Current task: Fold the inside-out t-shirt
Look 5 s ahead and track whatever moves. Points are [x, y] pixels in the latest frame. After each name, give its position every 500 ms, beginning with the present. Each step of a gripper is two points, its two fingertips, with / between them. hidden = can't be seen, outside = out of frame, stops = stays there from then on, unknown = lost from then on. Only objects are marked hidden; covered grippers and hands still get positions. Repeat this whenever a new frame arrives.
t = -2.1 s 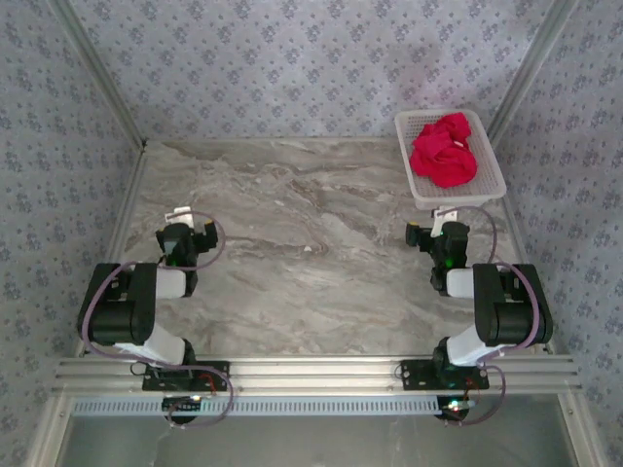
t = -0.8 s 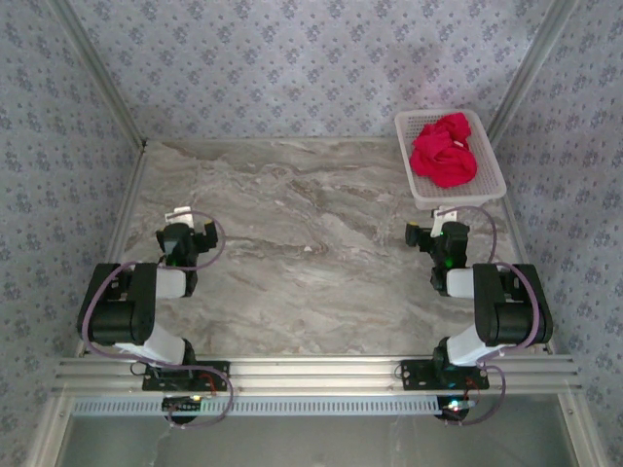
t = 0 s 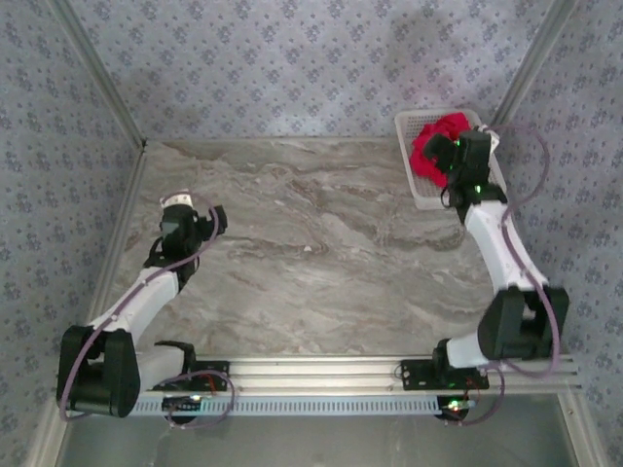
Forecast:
red t-shirt: [443, 151] [443, 151] [442, 151] [428, 130] [403, 142] [363, 182] [339, 207] [323, 216] [310, 222] [299, 228] [297, 238]
robot's left gripper: [181, 218]/[215, 209] [170, 238]/[202, 222] [170, 238]/[200, 222] [194, 226]/[214, 215] [205, 224]/[223, 216] [216, 230]/[234, 223] [263, 244]/[280, 242] [302, 257]/[317, 258] [280, 233]/[280, 233] [224, 255]/[224, 255] [224, 257]/[224, 257]
robot's right gripper: [436, 144]/[465, 165] [428, 145]/[440, 169] [436, 150]/[436, 151] [434, 75]/[435, 76] outside [347, 80]/[349, 81] [339, 147]/[366, 153] [379, 236]/[403, 241] [362, 271]/[369, 272] [324, 301]/[332, 300] [294, 239]/[312, 240]

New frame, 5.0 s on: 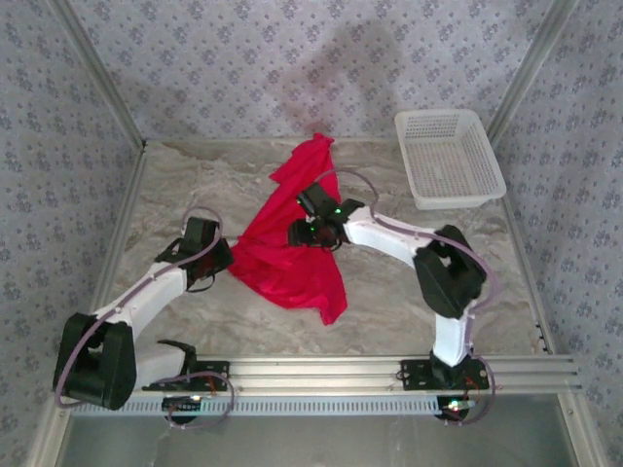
red t-shirt: [297, 238] [296, 238] [291, 235] [286, 233] [280, 230] [278, 237] [278, 243] [286, 239] [289, 233] stops
robot's left gripper: [224, 257]/[224, 257] [224, 256]/[224, 256] [224, 257]/[224, 257] [231, 258]/[238, 255] [253, 225]/[258, 222] [258, 209]/[261, 207] [247, 225]/[254, 222] [249, 272]/[261, 269] [240, 262]/[251, 258] stops
robot's right gripper: [294, 240]/[313, 240] [283, 217]/[284, 217] [235, 121]/[258, 128] [303, 176]/[310, 178] [326, 207]/[328, 208] [318, 274]/[321, 274] [340, 227]/[361, 227] [362, 213]/[363, 213] [350, 124]/[364, 121] [363, 202]/[375, 200] [354, 223]/[366, 225]

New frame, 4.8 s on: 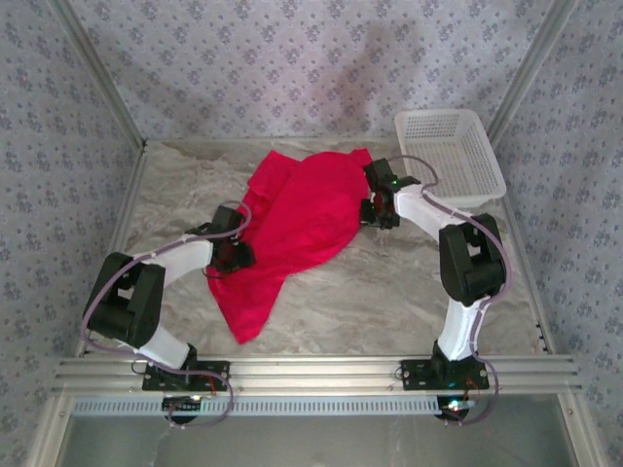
red t-shirt: [288, 232] [284, 232] [287, 231] [307, 240] [307, 233] [316, 232] [316, 232] [316, 228] [316, 224] stops
robot's left gripper: [238, 264]/[249, 261] [234, 266]/[245, 262] [225, 260]/[232, 256] [225, 260]/[233, 257] [244, 237]/[251, 234] [268, 190]/[278, 188] [259, 229]/[269, 225] [241, 198]/[248, 194] [232, 217]/[241, 214] [262, 284]/[274, 279] [271, 278]/[271, 278]
robot's right gripper: [365, 221]/[378, 222] [351, 218]/[352, 218] [370, 225]/[377, 225] [350, 231]/[375, 231] [356, 219]/[372, 221] [334, 250]/[353, 248] [333, 205]/[345, 206] [360, 200]/[370, 202] [349, 208]/[365, 209] [348, 271]/[367, 270] [357, 280]/[362, 280]

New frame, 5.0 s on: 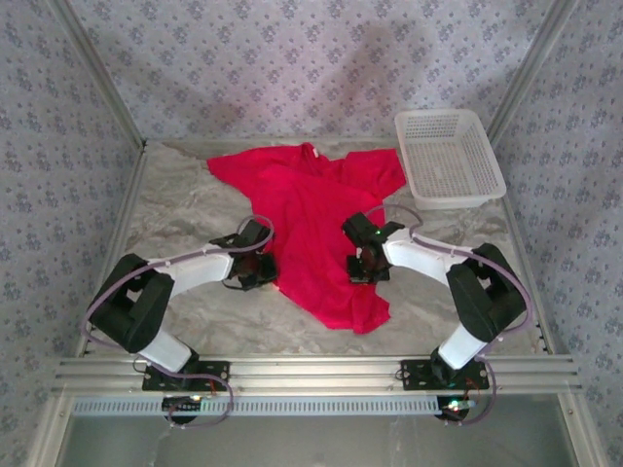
red t-shirt: [316, 222] [309, 206] [307, 209] [307, 209] [307, 209] [307, 209] [307, 209] [308, 209] [313, 208] [314, 203] [310, 192]
robot's left gripper: [271, 278]/[271, 278] [233, 259]/[233, 259] [233, 252]/[243, 249] [253, 275]/[266, 274] [258, 270]/[269, 268] [273, 266]/[284, 269] [290, 260]/[302, 270] [303, 253]/[303, 253] [352, 230]/[352, 230] [347, 218]/[347, 218] [328, 189]/[328, 189]
robot's right gripper: [358, 280]/[362, 280] [382, 229]/[383, 229] [363, 205]/[376, 208] [345, 271]/[360, 270] [315, 260]/[335, 261] [322, 249]/[323, 249] [320, 241]/[321, 242] [331, 233]/[332, 233] [365, 207]/[371, 209] [353, 268]/[354, 268] [298, 185]/[316, 196]

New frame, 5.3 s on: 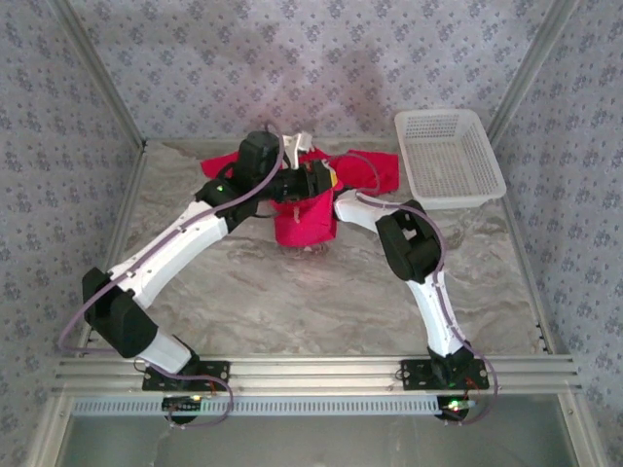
red t-shirt: [307, 185] [309, 183] [304, 197] [316, 220] [333, 236] [334, 239] [337, 249] [337, 249] [337, 244] [338, 232] [336, 226]
robot's left gripper: [336, 180]/[336, 180] [319, 171]/[319, 171] [270, 160]/[270, 160] [241, 204]/[241, 204] [237, 199]/[237, 199] [225, 201]/[225, 201] [276, 216]/[295, 224] [317, 210]/[331, 229] [314, 191]/[314, 191] [296, 175]/[296, 175] [300, 172]/[300, 172]
robot's right gripper: [291, 186]/[313, 200] [292, 191]/[304, 199] [315, 214]/[315, 215] [353, 189]/[354, 189] [364, 204]/[365, 204] [387, 212]/[388, 213] [378, 222]/[379, 223] [377, 221]/[378, 222] [384, 209]/[385, 209] [390, 185]/[392, 185] [347, 220]/[360, 221]

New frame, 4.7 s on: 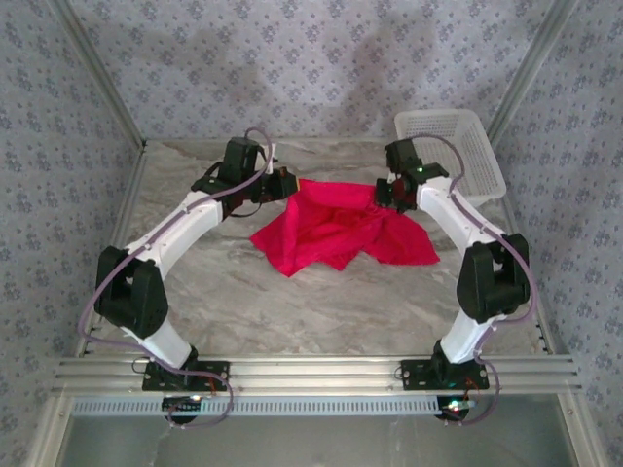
red t-shirt: [339, 228] [334, 225] [330, 222] [303, 189] [277, 220] [277, 220] [281, 221] [295, 227] [294, 233] [299, 222] [303, 215]
robot's left gripper: [297, 185]/[297, 185] [300, 170]/[300, 170] [299, 169]/[299, 169] [241, 153]/[241, 153] [235, 208]/[235, 208] [232, 198]/[232, 198] [229, 202]/[229, 202] [225, 224]/[225, 224] [231, 218]/[249, 211] [267, 228]/[269, 227] [278, 133]/[278, 133]
robot's right gripper: [380, 200]/[390, 202] [337, 218]/[348, 218] [337, 209]/[340, 209] [340, 161]/[341, 161] [365, 146]/[365, 146] [284, 203]/[303, 205] [294, 202]/[295, 202] [354, 234]/[355, 234] [348, 233]/[348, 234] [345, 233]/[345, 233] [380, 244]/[380, 245]

